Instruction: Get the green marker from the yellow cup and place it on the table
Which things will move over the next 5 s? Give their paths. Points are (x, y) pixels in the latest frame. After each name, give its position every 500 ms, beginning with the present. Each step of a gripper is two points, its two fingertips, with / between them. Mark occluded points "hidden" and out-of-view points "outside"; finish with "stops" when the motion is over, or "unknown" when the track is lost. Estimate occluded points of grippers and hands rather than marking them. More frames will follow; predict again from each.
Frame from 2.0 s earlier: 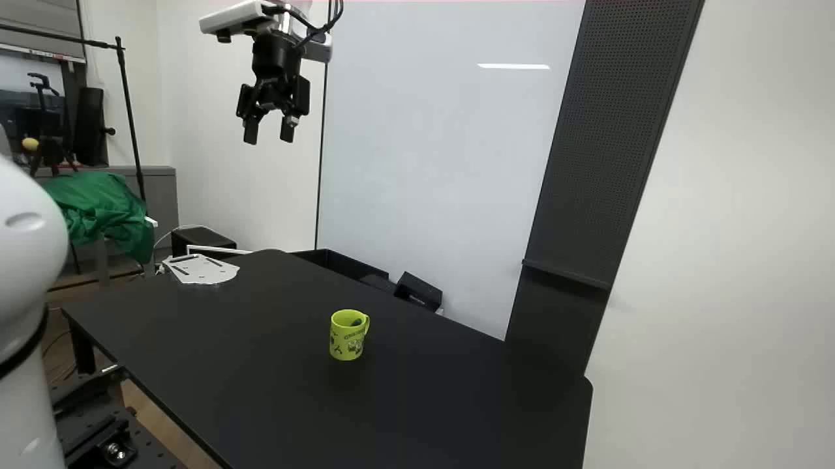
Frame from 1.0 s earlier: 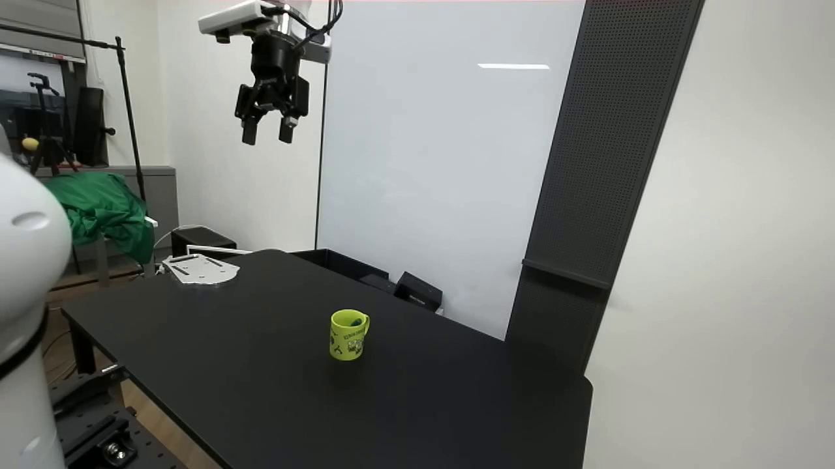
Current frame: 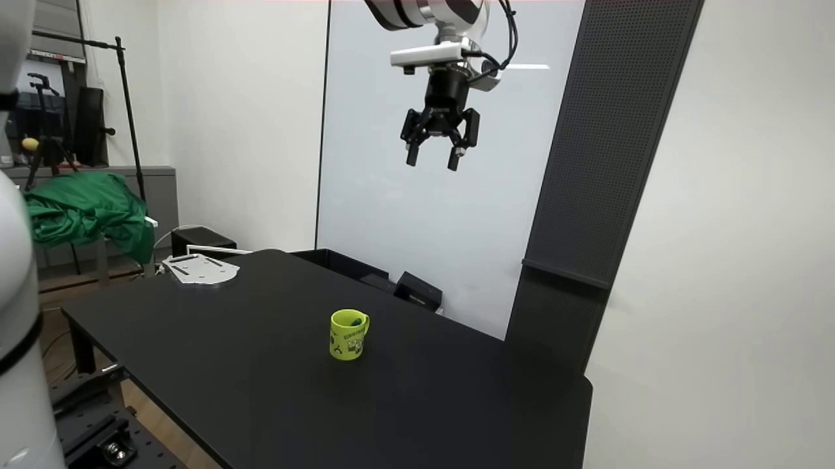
gripper: (451, 170)/(413, 166) (469, 186)/(432, 180) (450, 204)/(414, 195) (427, 208)/(390, 200) (416, 214)/(379, 207) (416, 213)/(379, 206) (413, 224)/(377, 217) (397, 250)/(363, 240) (386, 270)/(353, 258) (382, 291)/(350, 277) (382, 305)/(351, 290)

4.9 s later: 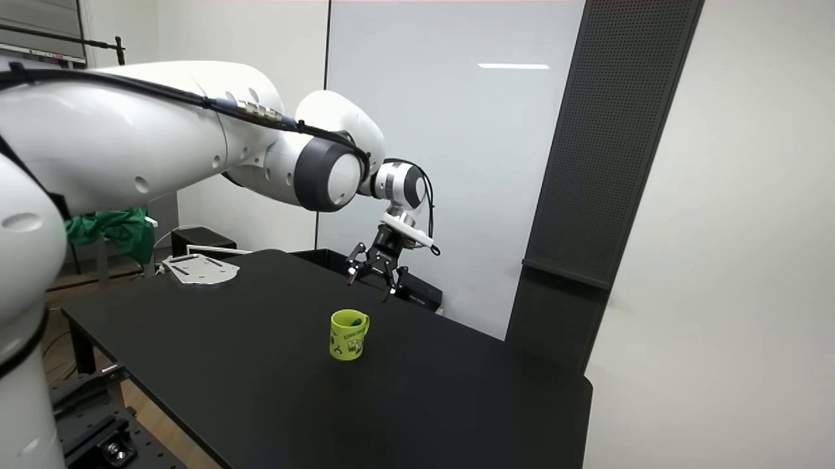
green marker: (348, 335) (348, 335) (348, 335) (348, 335) (346, 334) (345, 332) (348, 323) (351, 301) (346, 290) (345, 298) (351, 315)
gripper: (382, 302)/(350, 287) (385, 309)/(353, 293) (380, 313)/(349, 296) (367, 325)/(337, 309) (357, 329)/(340, 320) (353, 327)/(348, 324) (357, 318)/(351, 315) (357, 295)/(352, 292) (355, 278)/(350, 275) (356, 288)/(351, 284) (364, 305)/(359, 300)

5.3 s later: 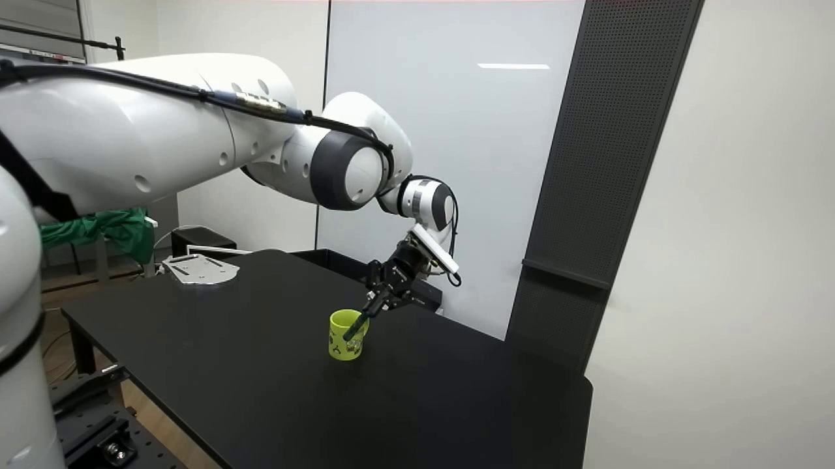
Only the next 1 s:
green marker: (356, 326) (393, 344) (419, 358)
gripper: (371, 317)/(366, 312) (402, 344)/(396, 341) (425, 356)/(419, 354)

